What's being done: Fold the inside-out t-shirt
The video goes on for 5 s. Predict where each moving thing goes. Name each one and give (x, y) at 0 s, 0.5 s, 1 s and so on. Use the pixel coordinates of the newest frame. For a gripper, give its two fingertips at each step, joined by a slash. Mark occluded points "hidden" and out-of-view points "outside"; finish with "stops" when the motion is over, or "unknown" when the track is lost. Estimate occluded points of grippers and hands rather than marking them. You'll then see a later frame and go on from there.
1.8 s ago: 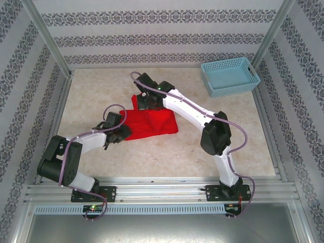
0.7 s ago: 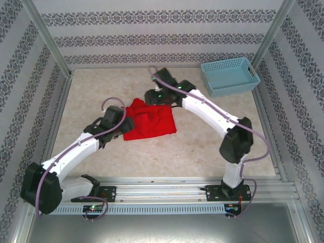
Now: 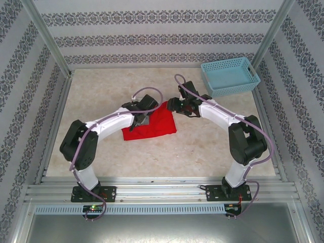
red t-shirt: (149, 121) (145, 122) (144, 123) (144, 123) (144, 121) (144, 120) (144, 120) (149, 121) (156, 123) (162, 124) (164, 124)
robot's left gripper: (136, 118)/(139, 118) (111, 144)/(118, 140) (127, 107)/(138, 103) (140, 106)/(146, 104) (134, 100)/(135, 100) (114, 102)/(118, 99) (115, 120)/(124, 115) (121, 133)/(128, 129) (135, 112)/(143, 109) (129, 107)/(141, 104) (137, 118)/(148, 115)
robot's right gripper: (169, 107)/(178, 109) (162, 115)/(171, 116) (161, 111)/(170, 111) (163, 112)/(172, 113) (160, 118)/(169, 118) (161, 117)/(169, 117) (155, 99)/(164, 99) (161, 107)/(170, 108) (176, 133)/(184, 135) (183, 121)/(193, 124) (177, 112)/(189, 115)

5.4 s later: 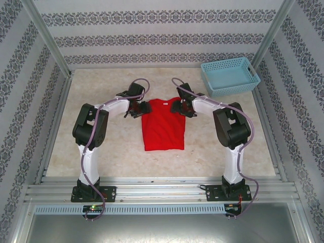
red t-shirt: (164, 124) (161, 125) (159, 126) (157, 127) (155, 129) (148, 126) (133, 131) (123, 136) (121, 136) (122, 135) (128, 133)
robot's left gripper: (142, 114)/(149, 112) (143, 115)/(146, 114) (145, 117)/(146, 116) (140, 75)/(140, 75) (148, 128)/(148, 128) (141, 121)/(141, 121) (113, 140)/(114, 140) (103, 152)/(106, 148) (91, 157)/(99, 149) (105, 136)/(114, 130) (107, 143)/(113, 139)
robot's right gripper: (173, 111)/(184, 114) (169, 114)/(173, 115) (174, 115)/(175, 115) (174, 79)/(174, 79) (175, 121)/(175, 121) (173, 109)/(173, 109) (131, 105)/(132, 105) (107, 110)/(111, 108) (125, 113)/(135, 109) (139, 128)/(150, 128) (143, 128)/(144, 128)

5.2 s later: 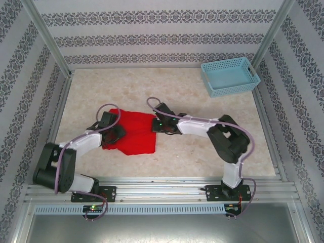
red t-shirt: (131, 132) (142, 131) (154, 129) (162, 128) (163, 127) (163, 126) (163, 126) (162, 126) (161, 126) (162, 126) (163, 123)
robot's left gripper: (117, 137)/(123, 133) (130, 122)/(139, 119) (131, 136)/(141, 131) (142, 128)/(145, 126) (142, 109)/(149, 107) (142, 109)/(152, 106) (148, 104)/(153, 103) (146, 102)/(151, 101) (130, 117)/(137, 115) (132, 125)/(140, 123) (140, 118)/(146, 116)
robot's right gripper: (154, 126)/(155, 126) (176, 135)/(181, 136) (177, 131)/(187, 133) (173, 138)/(182, 139) (171, 133)/(182, 135) (181, 115)/(192, 119) (178, 113)/(187, 116) (175, 109)/(178, 110) (174, 106)/(179, 108) stops

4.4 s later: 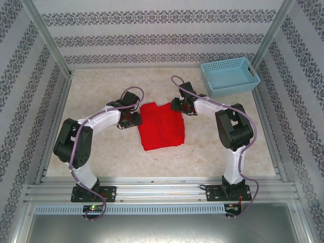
red t-shirt: (161, 126) (163, 124) (163, 123) (163, 123) (163, 123) (158, 121) (155, 120) (155, 121) (154, 122) (153, 123) (153, 109)
robot's left gripper: (132, 124)/(138, 123) (138, 119)/(147, 117) (132, 114)/(134, 114) (134, 103)/(143, 100) (145, 106)/(150, 104) (141, 100)/(141, 100) (131, 108)/(132, 108) (125, 120)/(137, 115) (136, 118)/(141, 115) (136, 112)/(137, 112) (136, 108)/(137, 108)
robot's right gripper: (173, 107)/(179, 108) (173, 107)/(180, 108) (173, 106)/(180, 108) (177, 103)/(185, 105) (177, 104)/(182, 106) (178, 95)/(179, 96) (171, 97)/(172, 97) (168, 105)/(181, 107) (163, 109)/(171, 110) (169, 116)/(169, 116) (173, 109)/(174, 109)

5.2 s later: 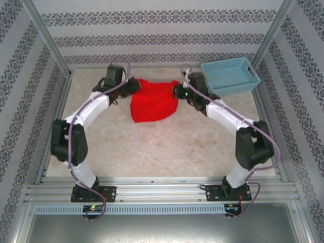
red t-shirt: (154, 100) (155, 119) (154, 128) (151, 132) (148, 132) (148, 132) (138, 126) (134, 125) (133, 125) (134, 125) (145, 124)
robot's left gripper: (138, 87)/(139, 87) (145, 111)/(146, 111) (140, 129)/(141, 129) (127, 132)/(130, 131) (121, 130)/(132, 125) (128, 128)/(131, 127) (121, 121)/(122, 121) (112, 124)/(118, 122) (104, 128)/(116, 122) (112, 126)/(115, 124) (140, 116)/(141, 116)
robot's right gripper: (174, 89)/(174, 89) (173, 114)/(173, 114) (174, 127)/(175, 127) (167, 126)/(169, 126) (170, 123)/(182, 124) (159, 120)/(165, 121) (152, 106)/(152, 106) (139, 99)/(139, 99) (141, 103)/(141, 103) (145, 105)/(145, 105) (159, 101)/(160, 101)

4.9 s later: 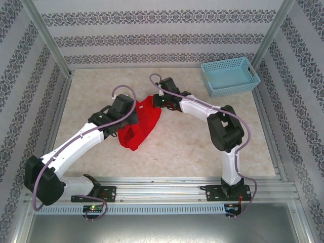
red t-shirt: (139, 124) (162, 129) (169, 132) (169, 132) (170, 134) (172, 138) (174, 142) (174, 142) (173, 138) (173, 135) (173, 135)
robot's left gripper: (132, 115)/(133, 114) (174, 128)/(179, 129) (157, 128)/(171, 133) (159, 134)/(168, 139) (149, 132)/(149, 132) (115, 145)/(119, 143) (114, 131)/(128, 126) (137, 133)/(147, 134) (115, 129)/(116, 128) (126, 124)/(145, 124) (127, 136)/(136, 137)
robot's right gripper: (155, 101)/(155, 101) (181, 106)/(186, 108) (183, 115)/(195, 118) (187, 135)/(197, 140) (185, 137)/(185, 137) (212, 147)/(212, 147) (213, 135)/(224, 141) (189, 137)/(199, 140) (193, 128)/(201, 132) stops

